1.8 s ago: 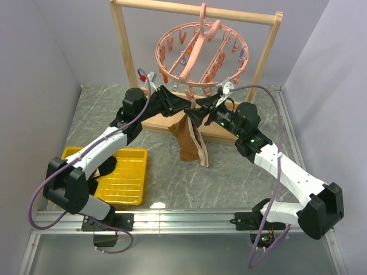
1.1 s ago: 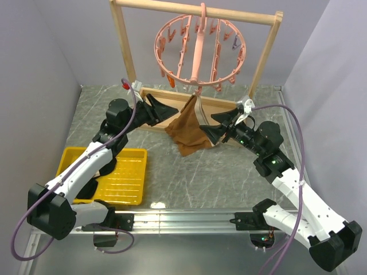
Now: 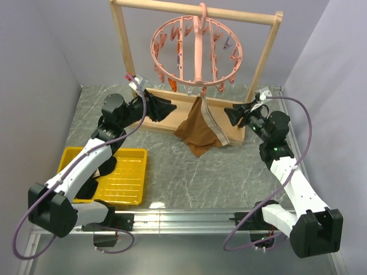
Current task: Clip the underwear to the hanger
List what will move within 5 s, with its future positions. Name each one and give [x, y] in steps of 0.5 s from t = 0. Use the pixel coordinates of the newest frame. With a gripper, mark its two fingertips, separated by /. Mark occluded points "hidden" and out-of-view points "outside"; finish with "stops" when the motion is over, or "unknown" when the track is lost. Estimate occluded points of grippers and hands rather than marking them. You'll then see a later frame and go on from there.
brown underwear with beige waistband: [201, 128] [198, 128] [197, 128] [197, 128] [196, 128] [186, 131] [182, 131] stops
pink round clip hanger: [197, 51] [199, 51] [197, 51] [198, 51] [196, 52] [202, 53] [204, 52] [201, 51] [198, 50] [197, 50] [205, 50]
robot's left gripper: [170, 102]/[176, 106] [164, 81]/[170, 82] [157, 75]/[164, 75] [153, 72]/[158, 73] [165, 84]/[168, 89] [191, 99]/[197, 103] [194, 94]/[199, 97] [195, 92]/[201, 93] [195, 91]/[201, 92] [195, 91]/[204, 92] [199, 89]/[201, 89]
robot's right gripper: [225, 108]/[233, 104] [221, 104]/[229, 98] [219, 97]/[226, 90] [212, 95]/[218, 88] [208, 94]/[211, 90] [201, 97]/[204, 94] [199, 98]/[202, 95] [200, 97]/[203, 94] [201, 97]/[205, 94] [198, 99]/[201, 97] [197, 101]/[203, 97]

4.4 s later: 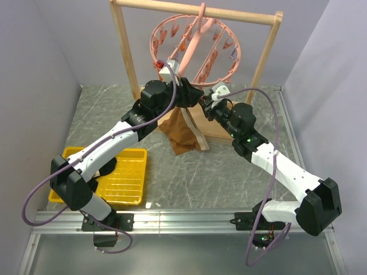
brown underwear with beige waistband: [183, 130] [181, 130] [180, 129] [180, 130] [180, 130] [180, 130] [180, 129] [178, 129] [177, 128] stops
pink round clip hanger: [196, 50] [206, 50] [202, 49] [204, 51] [206, 52] [204, 52] [199, 52] [206, 53] [202, 53] stops
robot's left gripper: [195, 91]/[203, 92] [199, 90]/[201, 90] [197, 89]/[199, 90] [200, 91]/[201, 91] [200, 91]/[202, 92] [198, 93]/[204, 95] [185, 88]/[195, 89] [184, 93]/[194, 92] [187, 94]/[197, 92] [191, 91]/[195, 90] [190, 90]/[194, 89]
robot's right gripper: [198, 99]/[202, 97] [198, 100]/[202, 97] [203, 103]/[209, 97] [196, 108]/[200, 101] [194, 105]/[198, 99] [194, 101]/[196, 98] [193, 100]/[196, 97] [190, 101]/[193, 97] [189, 100]/[193, 97] [189, 100]/[193, 97] [188, 111]/[194, 105]

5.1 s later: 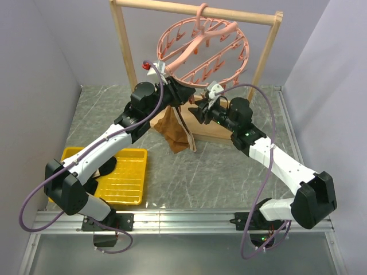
robot's left gripper: [191, 90]/[194, 89] [190, 90]/[194, 90] [185, 93]/[194, 92] [185, 91]/[193, 89] [188, 88]/[189, 88] [187, 87]/[187, 87] [188, 86]/[188, 86] stops
robot's right gripper: [188, 108]/[194, 102] [184, 103]/[189, 98] [188, 98]/[189, 96] [187, 98]/[189, 96] [188, 98]/[190, 96] [188, 115]/[198, 105] [193, 154]/[203, 148] [185, 167]/[194, 160] [172, 157]/[184, 151] [168, 153]/[180, 149] [179, 147]/[179, 147]

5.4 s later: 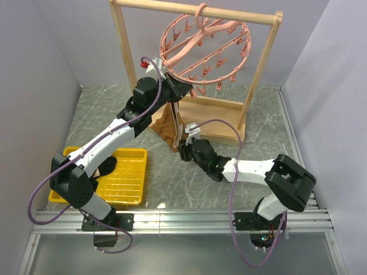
brown underwear with beige waistband: [171, 127] [171, 127] [171, 127] [171, 127] [171, 127] [171, 127] [170, 128] [177, 128] [182, 127] [185, 123] [185, 121]
robot's left gripper: [190, 86]/[190, 85] [190, 86]/[190, 86] [190, 86]/[190, 86] [190, 86]/[190, 86] [190, 86]/[191, 86] [191, 86]/[191, 86] [190, 86]/[190, 86] [189, 87]/[189, 87] [192, 89]/[192, 89] [191, 90]/[191, 90] [194, 92]/[194, 92]
robot's right gripper: [178, 147]/[183, 144] [182, 154]/[190, 148] [189, 151]/[199, 144] [178, 155]/[190, 150] [171, 152]/[184, 148] [172, 147]/[182, 145] [178, 139]/[178, 139] [191, 139]/[191, 139] [194, 132]/[194, 132] [195, 116]/[195, 116] [197, 111]/[197, 111]

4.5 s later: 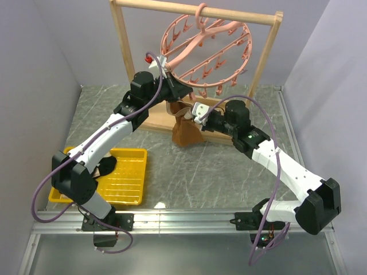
brown underwear with beige waistband: [185, 123] [185, 121] [187, 122] [190, 122] [193, 122] [194, 122] [191, 123] [193, 122] [197, 122] [200, 113] [207, 117]
pink round clip hanger: [206, 50] [208, 52] [207, 52] [206, 52] [207, 53] [207, 53] [206, 53] [202, 52] [200, 50] stops
robot's left gripper: [191, 90]/[191, 90] [194, 92]/[194, 92] [197, 94]/[197, 94] [197, 94]/[197, 95] [198, 95]/[198, 95] [198, 95]/[198, 95] [196, 96]/[199, 98] [191, 104]/[201, 109] [168, 107]/[180, 117] [143, 114]/[161, 115] [129, 120]/[148, 120]
robot's right gripper: [195, 115]/[195, 115] [197, 110]/[197, 110] [198, 109]/[198, 109] [200, 106]/[200, 106] [201, 104]/[201, 104] [202, 100]/[202, 100] [202, 100]/[202, 100] [204, 97]/[204, 97] [213, 99]/[213, 99] [219, 108]/[224, 100] [238, 120]/[247, 110]

